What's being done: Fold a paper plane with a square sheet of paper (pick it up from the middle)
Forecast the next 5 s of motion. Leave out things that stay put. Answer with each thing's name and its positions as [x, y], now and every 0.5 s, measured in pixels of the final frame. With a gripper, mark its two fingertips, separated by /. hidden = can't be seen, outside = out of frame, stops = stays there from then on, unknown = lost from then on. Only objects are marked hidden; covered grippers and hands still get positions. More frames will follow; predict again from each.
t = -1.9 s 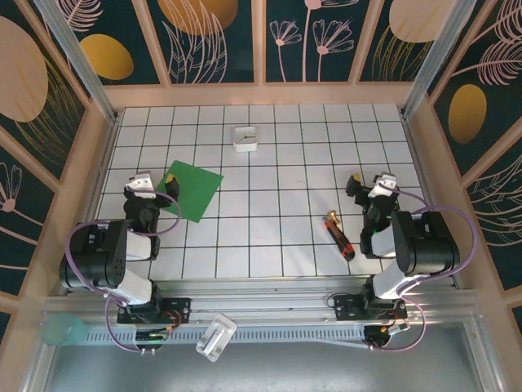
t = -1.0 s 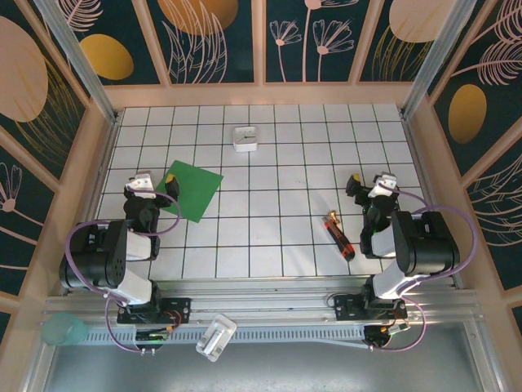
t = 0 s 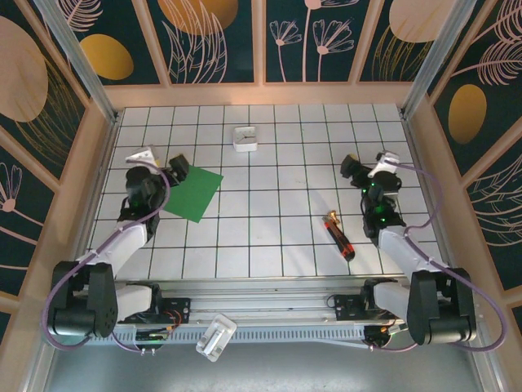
green paper sheet: [187, 190] [187, 190] [197, 191] [228, 196] [247, 198] [247, 198] [247, 198] [247, 198] [250, 199] [256, 201] [263, 203]
robot's left gripper: [157, 162]/[179, 155] [183, 191]/[205, 187] [207, 200]/[224, 197] [261, 204]/[277, 202] [231, 183]/[254, 185] [235, 186]/[259, 192] [236, 191]/[260, 199] [237, 193]/[260, 202] [240, 194]/[259, 201] [265, 190]/[270, 188] [258, 203]/[263, 199]
robot's right gripper: [352, 156]/[378, 165] [325, 164]/[349, 170] [325, 166]/[349, 172] [328, 164]/[352, 171] [328, 167]/[352, 173] [326, 170]/[350, 176] [325, 172]/[349, 178] [326, 172]/[350, 178] [325, 173]/[349, 179] [325, 173]/[349, 179] [291, 185]/[307, 186]

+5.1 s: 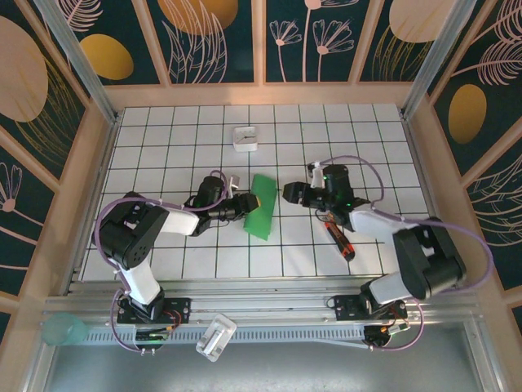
robot's left gripper: [255, 207]/[260, 203] [249, 212]/[256, 210] [248, 212]/[259, 210] [242, 211]/[255, 209] [244, 212]/[254, 211] stops
robot's right gripper: [283, 190]/[295, 193] [264, 196]/[268, 198] [266, 201]/[268, 203] [266, 201]/[268, 202] [265, 200]/[269, 202] [279, 190]/[284, 192] [281, 191]/[286, 194] [285, 192]/[290, 194] [285, 192]/[290, 195] [284, 195]/[290, 197] [280, 198]/[283, 200]

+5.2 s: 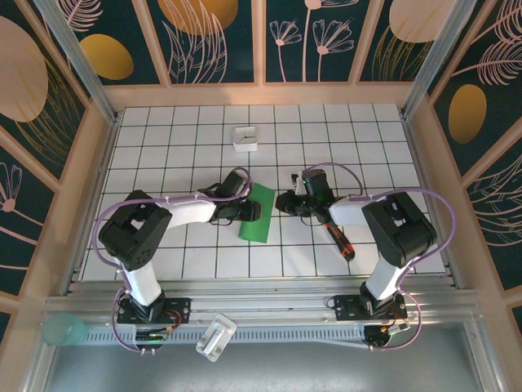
robot's left gripper: [244, 212]/[256, 213] [244, 212]/[256, 213] [244, 211]/[257, 213] [248, 195]/[257, 195] [248, 210]/[249, 210] [250, 198]/[252, 198] [252, 190]/[255, 190] [249, 187]/[251, 187] [246, 207]/[248, 206] [248, 216]/[250, 215] [240, 228]/[243, 228]
robot's right gripper: [276, 204]/[276, 204] [266, 210]/[266, 210] stops

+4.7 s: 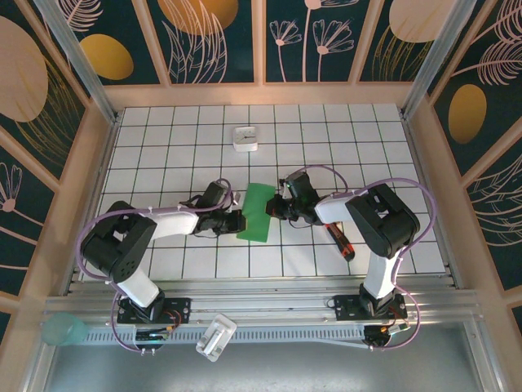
robot's left gripper: [243, 226]/[245, 226] [245, 229]/[248, 229] [239, 233]/[241, 233] [238, 235]/[239, 235] [244, 217]/[246, 216] [247, 211]/[248, 211] [244, 212]/[246, 212] [245, 215]/[246, 214] stops
robot's right gripper: [268, 211]/[268, 211] [268, 211]/[268, 211] [268, 211]/[268, 211] [268, 211]/[268, 211] [268, 211]/[268, 211] [268, 211]/[268, 211] [268, 211]/[268, 211] [268, 211]/[268, 211] [268, 211]/[268, 211] [264, 199]/[264, 199] [243, 201]/[243, 201]

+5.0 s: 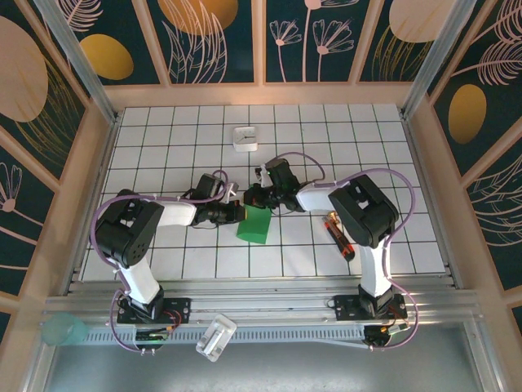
robot's left gripper: [245, 217]/[245, 217] [245, 217]/[245, 217] [244, 217]/[245, 217] [245, 218]/[245, 218] [245, 218]/[245, 218] [244, 217]/[245, 217] [244, 217]/[245, 217] [241, 206]/[244, 205] [247, 208]/[247, 208] [243, 219]/[244, 219] [241, 231]/[242, 231]
robot's right gripper: [243, 201]/[243, 201] [245, 201]/[245, 201] [244, 197]/[244, 197] [246, 187]/[246, 187] [254, 173]/[254, 173] [254, 179]/[254, 179] [248, 193]/[248, 193] stops

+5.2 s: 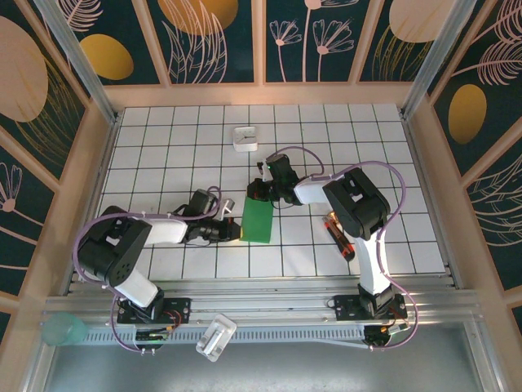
robot's left gripper: [241, 236]/[242, 235] [239, 244]/[240, 243] [249, 210]/[249, 209] [244, 225]/[244, 225] [240, 233]/[243, 233] [252, 214]/[255, 213] [254, 218]/[255, 218] [254, 219]/[254, 219] [254, 219]/[254, 219] [254, 217]/[256, 217] [253, 193]/[254, 193]
robot's right gripper: [249, 194]/[249, 194] [250, 193]/[250, 193] [250, 193]/[250, 193] [250, 192]/[250, 192] [250, 191]/[250, 191] [273, 204]/[278, 204] [276, 227]/[283, 228] [276, 232]/[283, 234] [273, 232]/[279, 234] [274, 230]/[280, 232] [276, 229]/[282, 231]

